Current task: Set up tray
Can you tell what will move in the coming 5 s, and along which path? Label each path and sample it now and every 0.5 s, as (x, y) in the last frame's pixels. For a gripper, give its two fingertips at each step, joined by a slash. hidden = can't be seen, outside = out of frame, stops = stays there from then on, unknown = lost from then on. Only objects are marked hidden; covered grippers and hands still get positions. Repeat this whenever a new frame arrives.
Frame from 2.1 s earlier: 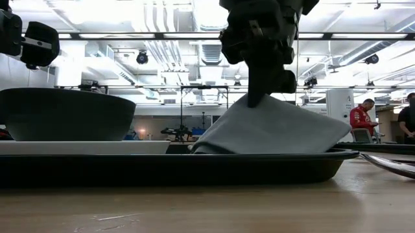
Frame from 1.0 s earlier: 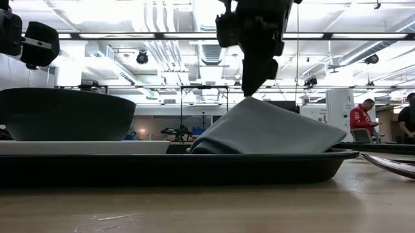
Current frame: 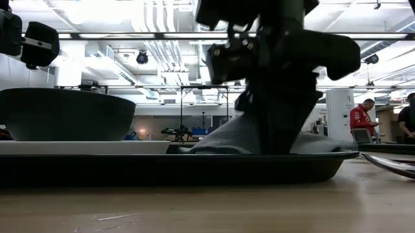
gray cloth napkin: (265, 139) (255, 140) (255, 141) (256, 144) (258, 144) (259, 144) (259, 144) (257, 143) (248, 139) (237, 135) (241, 140)
robot's right gripper: (251, 185)/(245, 182) (232, 166)/(228, 165) (210, 138)/(208, 136) (212, 158)/(211, 155) (210, 144)/(211, 144) (215, 139)/(220, 144) (215, 144)/(221, 150) (218, 148)/(218, 148) (203, 126)/(203, 126) (212, 111)/(212, 111) (228, 139)/(228, 139)

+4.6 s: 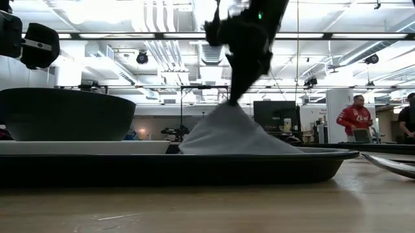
gray cloth napkin: (235, 135) (242, 141) (244, 147) stops
robot's right gripper: (217, 121)/(217, 121) (229, 140)/(229, 140) (228, 141)/(229, 140) (215, 144)/(217, 145) (218, 170)/(220, 169) (208, 156)/(212, 157) (217, 117)/(220, 120) (232, 112)/(235, 117) (257, 121)/(260, 124) (330, 104)/(333, 108) (373, 143)/(375, 146)

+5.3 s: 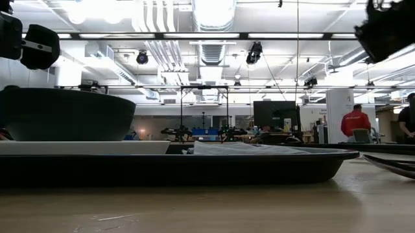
gray-handled fork: (396, 164) (396, 164) (396, 164) (396, 164) (395, 164) (394, 164) (394, 164) (394, 164) (394, 164) (394, 164) (392, 132)
robot's right gripper: (411, 168)/(413, 170) outside outside outside outside (397, 183)/(397, 185) (410, 195)/(411, 196) outside outside outside outside

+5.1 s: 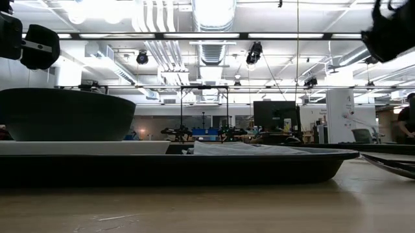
gray-handled fork: (392, 124) (379, 106) (328, 111) (232, 123) (211, 137) (211, 150) (211, 150) (211, 150) (216, 140) (230, 141) (231, 148)
robot's right gripper: (414, 177)/(414, 177) (357, 151)/(358, 151) (284, 149)/(284, 149) (203, 149)/(204, 149) (192, 152)/(192, 152) (196, 172)/(196, 173) (191, 171)/(201, 173) (192, 171)/(200, 173) (193, 164)/(194, 164) (208, 157)/(210, 157) (213, 174)/(215, 174)

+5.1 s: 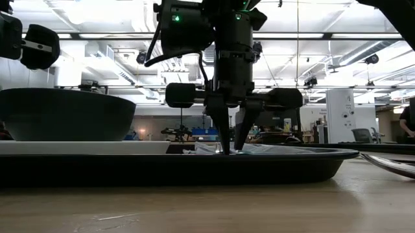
robot's right gripper: (213, 175)/(217, 175) (209, 173)/(221, 174) (203, 147)/(213, 149) (193, 125)/(202, 128) (272, 138)/(281, 140) (401, 161)/(405, 157) outside outside outside outside outside

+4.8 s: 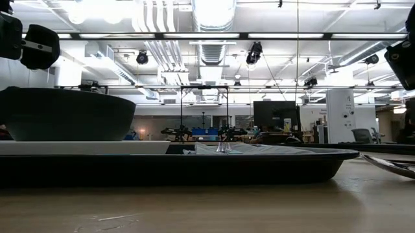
teal-handled spoon: (396, 167) (398, 161) (400, 149) (402, 137) (371, 114) (285, 106) (217, 118) (210, 146) (207, 151) stops
robot's right gripper: outside outside outside outside (335, 161)/(340, 163) (249, 144)/(253, 146) (195, 141)/(199, 142) (191, 160)/(195, 161) (191, 174)/(195, 175) (188, 174)/(198, 176) (183, 170)/(198, 173)

